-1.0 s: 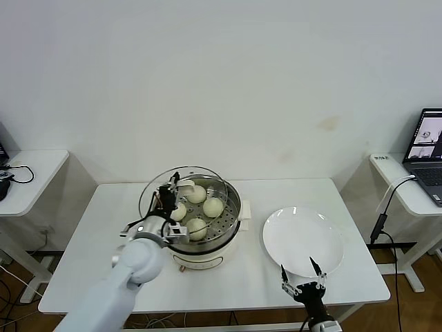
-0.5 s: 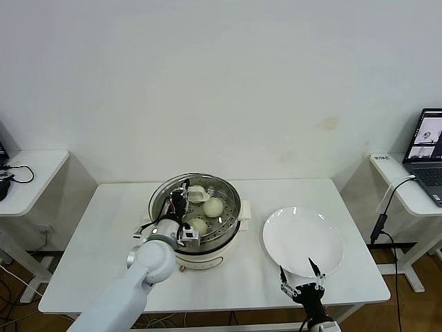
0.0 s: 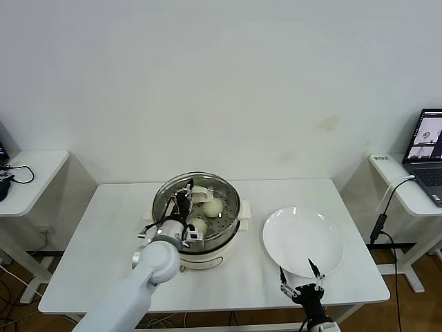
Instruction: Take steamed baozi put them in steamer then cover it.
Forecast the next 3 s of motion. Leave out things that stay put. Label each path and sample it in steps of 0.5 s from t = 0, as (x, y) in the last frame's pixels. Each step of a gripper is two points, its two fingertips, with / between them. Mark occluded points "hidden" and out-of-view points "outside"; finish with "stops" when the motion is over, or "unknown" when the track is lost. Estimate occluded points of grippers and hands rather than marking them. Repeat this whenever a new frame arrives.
left gripper: (191, 178)/(193, 184) (192, 180)/(193, 185) (188, 177)/(192, 190) (184, 175)/(191, 195) (165, 190)/(184, 211) (116, 233)/(151, 239) (95, 266)/(131, 264)
right gripper: (280, 266)/(308, 258) (278, 266)/(307, 259) (277, 268)/(305, 260) (275, 269)/(303, 261) (273, 271)/(301, 263) stops

